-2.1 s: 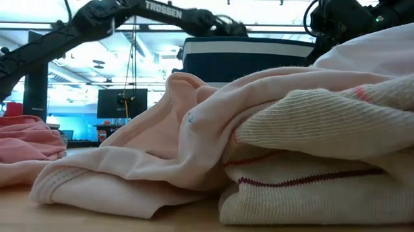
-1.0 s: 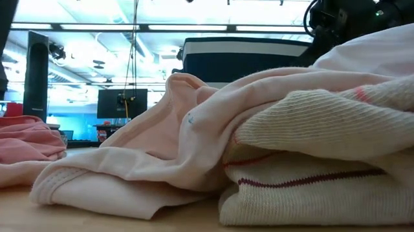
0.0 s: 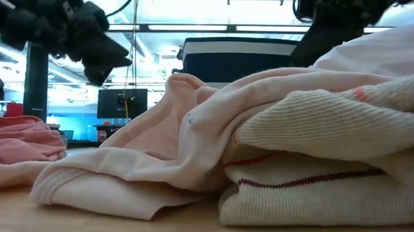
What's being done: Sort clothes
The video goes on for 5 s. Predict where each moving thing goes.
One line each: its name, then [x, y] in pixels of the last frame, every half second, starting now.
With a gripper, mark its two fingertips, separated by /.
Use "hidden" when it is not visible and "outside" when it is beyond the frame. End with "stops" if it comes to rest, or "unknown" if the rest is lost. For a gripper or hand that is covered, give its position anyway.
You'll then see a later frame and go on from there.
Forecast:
pale pink garment: [226, 122] [226, 122] [226, 122] [225, 122] [227, 120] [230, 114] [234, 110] stops
cream ribbed socks with red stripes: [321, 155] [321, 155] [321, 155] [320, 155] [287, 156] [206, 156] [141, 157] stops
yellow garment: hidden hidden hidden hidden hidden hidden [266, 20] [236, 29] [226, 40] [216, 48] [220, 45]
robot's right gripper: [293, 52]/[292, 61] [376, 3]/[373, 21] outside outside outside [310, 34]/[310, 34] outside outside [254, 41]/[256, 41] [237, 98]/[246, 100] [242, 48]/[251, 55]

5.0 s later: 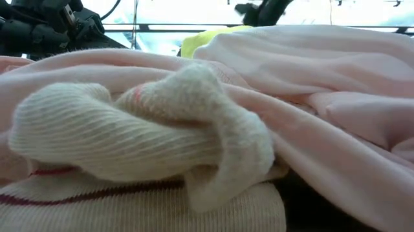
yellow garment: [220, 45] [220, 45] [220, 45] [220, 45] [220, 45] [230, 32] [241, 18] hidden hidden hidden hidden
robot's right gripper: [242, 48]/[251, 55] [287, 1]/[296, 10] [324, 29]/[334, 35] [331, 95]/[340, 99] [285, 101]/[290, 105] [238, 7]/[239, 7] outside [242, 65]/[242, 65] [225, 103]/[232, 106] [233, 51]/[239, 58] [268, 44]/[275, 49]

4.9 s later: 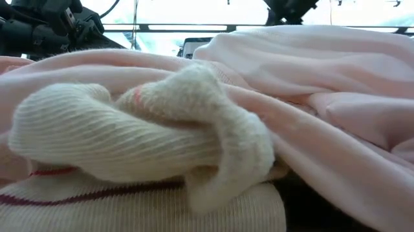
white sock with dark marking: hidden hidden hidden hidden hidden [180, 45] [209, 36] hidden hidden hidden hidden
robot's left gripper: [133, 61]/[130, 53] [133, 61]/[131, 52] [133, 61]/[131, 52] [133, 61]/[130, 52] [133, 61]/[130, 52] [133, 61]/[130, 52] [133, 60]/[130, 51] [133, 60]/[130, 51] [134, 55]/[131, 46] [130, 49]/[126, 39] [77, 80]/[75, 73]
robot's right gripper: [261, 36]/[267, 41] [277, 61]/[285, 64] [255, 16]/[260, 24] [193, 57]/[202, 64] [171, 149]/[182, 149] [171, 85]/[171, 86] [220, 2]/[220, 2] [243, 51]/[247, 51] [262, 31]/[269, 32] [302, 26]/[307, 29] [318, 54]/[324, 56]

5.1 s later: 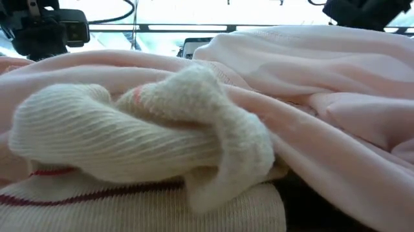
coral pink garment: hidden hidden hidden hidden [98, 32] [204, 8] [240, 19] hidden hidden hidden hidden
robot's left gripper: [78, 82]/[76, 75] [68, 98]/[67, 85] [39, 121]/[42, 114] [15, 131]/[16, 130] [98, 3]/[98, 3] outside outside [245, 77]/[248, 74] [246, 90]/[251, 82] [218, 37]/[222, 29] [207, 14]/[210, 6]
robot's right gripper: [319, 61]/[326, 63] [317, 62]/[324, 66] [317, 61]/[323, 65] [316, 61]/[323, 65] [316, 60]/[322, 65] [312, 59]/[318, 62] [310, 60]/[316, 63] [310, 60]/[316, 63] [310, 60]/[316, 63] [309, 60]/[315, 64] [299, 55]/[302, 60]

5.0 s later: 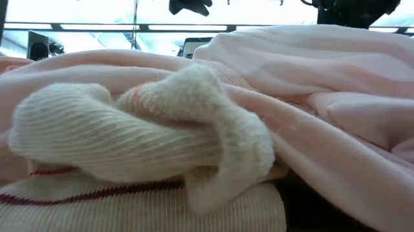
small pink cloth: hidden hidden hidden hidden [213, 16] [243, 12] [268, 9] hidden hidden hidden hidden
robot's left gripper: [207, 14]/[210, 6] [156, 25]/[157, 15] [130, 68]/[129, 59] [134, 68]/[134, 59] [136, 65]/[136, 55] [136, 66]/[136, 56] [137, 69]/[137, 60] [137, 70]/[137, 61] [137, 71]/[137, 62] [118, 84]/[115, 73] [77, 128]/[68, 119]
robot's right gripper: [299, 55]/[302, 60] [276, 85]/[279, 88] [231, 138]/[236, 138] [206, 107]/[206, 107] outside outside [263, 11]/[263, 11] [262, 72]/[263, 73] [265, 99]/[273, 102] [269, 33]/[275, 40] outside/[283, 5]

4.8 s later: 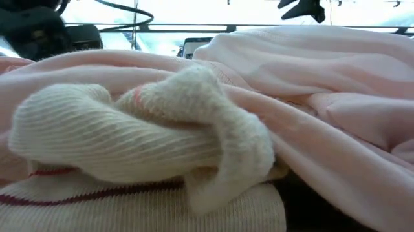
robot's left gripper: [95, 111]/[91, 102] [61, 157]/[47, 154] [65, 126]/[65, 126] outside outside outside [236, 69]/[236, 69] [237, 103]/[243, 101] [227, 42]/[230, 37] [207, 16]/[209, 10] [178, 34]/[180, 27]
robot's right gripper: [279, 5]/[284, 16] outside outside [306, 20]/[307, 33] [307, 72]/[307, 86] [295, 102]/[297, 112] [290, 121]/[294, 129] [290, 121]/[294, 129] [290, 121]/[293, 129] [317, 125]/[309, 136] [307, 78]/[296, 95]

